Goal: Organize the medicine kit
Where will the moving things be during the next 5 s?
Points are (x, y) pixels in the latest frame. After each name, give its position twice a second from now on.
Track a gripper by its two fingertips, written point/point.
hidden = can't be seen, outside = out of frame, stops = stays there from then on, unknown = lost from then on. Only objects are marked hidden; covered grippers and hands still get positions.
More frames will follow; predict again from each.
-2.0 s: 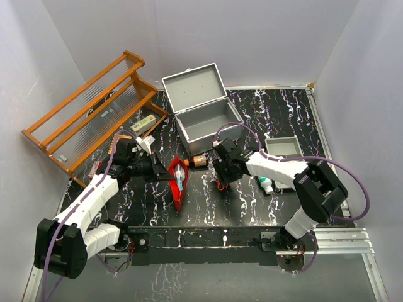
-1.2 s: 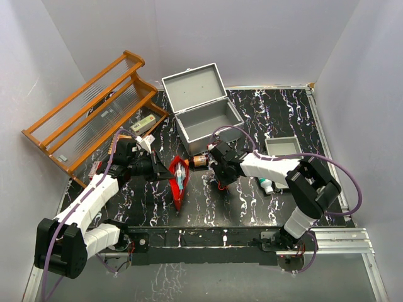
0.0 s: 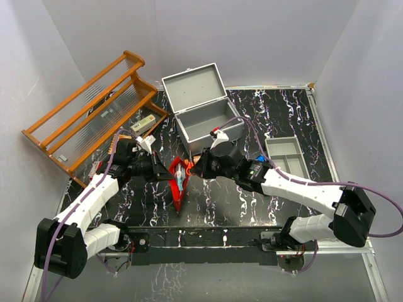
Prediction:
small red-handled scissors: (190, 165) (184, 171) (179, 177) hidden hidden hidden hidden hidden hidden hidden hidden
red first aid pouch: (178, 182) (178, 182) (178, 183) (179, 185) (184, 189) (190, 193) (192, 197) (193, 199) (201, 190) (204, 185) (205, 185)
robot's left gripper: (173, 177)/(174, 177) (173, 177)/(174, 177) (174, 177)/(174, 177) (174, 179)/(174, 179) (176, 182)/(176, 182) (186, 188)/(186, 188) (189, 190)/(190, 190) (190, 192)/(191, 193) (182, 191)/(189, 193) (178, 185)/(184, 186) (184, 182)/(187, 183)
robot's right gripper: (190, 170)/(192, 170) (179, 183)/(181, 183) (179, 182)/(181, 182) (179, 180)/(185, 180) (187, 171)/(201, 156) (199, 174)/(204, 155) (199, 185)/(199, 174) (197, 180)/(197, 178) (211, 172)/(212, 171) (217, 168)/(218, 167) (218, 169)/(219, 168)

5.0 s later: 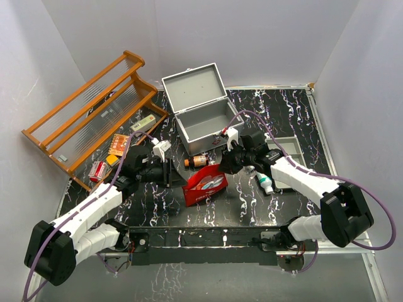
robot's right gripper: (218, 169)/(219, 168) (217, 169)/(218, 168) (219, 166)/(220, 166) (221, 159)/(231, 155) (202, 188)/(209, 184) (189, 200)/(196, 196) (185, 194)/(192, 192) (186, 193)/(189, 192) (188, 194)/(191, 193) (190, 195)/(195, 193) (182, 199)/(192, 194)

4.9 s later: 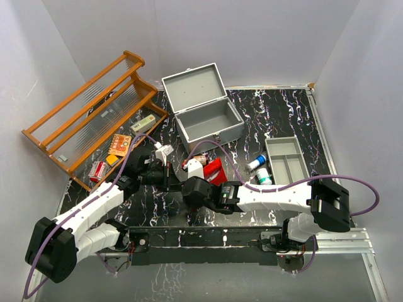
red first aid pouch: (205, 185) (205, 185) (205, 184) (205, 186) (205, 186) (205, 180) (188, 172) (183, 157) (184, 157) (183, 164) (183, 167)
robot's left gripper: (185, 189)/(186, 189) (185, 188)/(186, 188) (184, 188)/(185, 188) (184, 188)/(185, 188) (184, 188)/(185, 188) (185, 185)/(185, 185) (183, 176)/(184, 177) (173, 166)/(174, 167) (165, 166)/(166, 168) (162, 175)/(162, 177) (161, 178)/(161, 180)
robot's right gripper: (184, 199)/(193, 195) (185, 194)/(189, 193) (194, 191)/(196, 190) (201, 184)/(203, 183) (219, 171)/(221, 171) (225, 162)/(227, 162) (214, 158)/(224, 152) (206, 159)/(218, 146) (203, 164)/(212, 147) (201, 170)/(205, 149) (201, 161)/(207, 138)

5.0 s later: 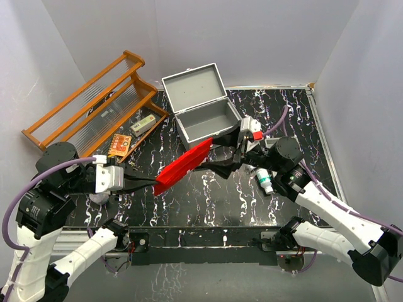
red first aid pouch: (183, 167) (189, 172) (197, 159) (206, 135) (216, 110) (212, 122) (212, 128) (211, 133) (209, 135) stops
grey metal case with lid: (203, 109) (203, 109) (203, 109) (203, 109) (203, 109) (203, 111) (204, 115) (204, 117) stops
brown bottle with orange cap: (197, 162) (197, 162) (197, 162) (197, 162) (197, 162) (198, 163) (199, 167) (200, 171) (201, 175) stops
robot's left gripper: (161, 178)/(161, 180) (162, 176)/(162, 178) (147, 144)/(162, 166) (133, 134)/(158, 140) (151, 142)/(173, 145) (170, 145)/(185, 142) (179, 139)/(187, 137) (181, 139)/(185, 139) (181, 140)/(186, 139) (179, 140)/(188, 140) (172, 137)/(185, 138)
robot's right gripper: (201, 163)/(206, 140) (202, 171)/(201, 163) (207, 168)/(208, 164) (217, 133)/(221, 130) (225, 111)/(228, 110) (215, 121)/(219, 121) (217, 129)/(220, 129) (217, 133)/(220, 133) (209, 132)/(214, 131) (217, 118)/(230, 117) (228, 121)/(244, 120)

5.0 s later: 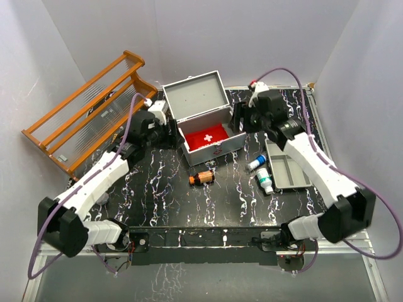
brown bottle with orange cap: (202, 177) (202, 177) (202, 177) (202, 177) (202, 175) (207, 178) (219, 183) (226, 182) (266, 161) (283, 167) (279, 173)
robot's left gripper: (171, 139)/(184, 140) (170, 172)/(182, 171) (179, 177)/(188, 175) (184, 179)/(191, 177) (182, 180)/(189, 178) (178, 175)/(186, 174) (173, 171)/(181, 170) (167, 158)/(177, 157) (168, 156)/(179, 157) stops
robot's right gripper: (229, 125)/(245, 123) (215, 166)/(230, 161) (212, 171)/(226, 177) (207, 175)/(219, 186) (202, 169)/(213, 180) (207, 171)/(215, 177) (213, 176)/(226, 179) (222, 175)/(232, 176) (266, 152)/(277, 153) (282, 161)/(292, 162) (276, 168)/(286, 168)

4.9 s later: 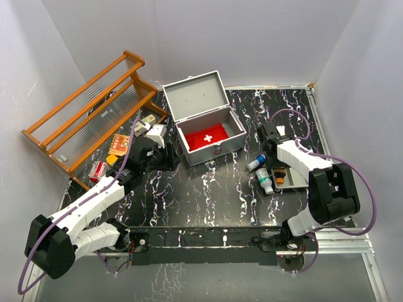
white bottle with green label: (264, 181) (260, 182) (258, 182) (259, 182) (258, 181) (257, 181) (260, 174) (287, 163) (288, 168) (290, 170) (291, 171)
robot's right gripper: (277, 167)/(287, 167) (274, 170)/(286, 169) (269, 164)/(286, 165) (256, 175)/(269, 178) (252, 179)/(264, 181) (252, 181)/(264, 182) (256, 173)/(266, 175) (282, 161)/(292, 164) (284, 166)/(293, 170) (282, 165)/(297, 173) (283, 161)/(297, 168)

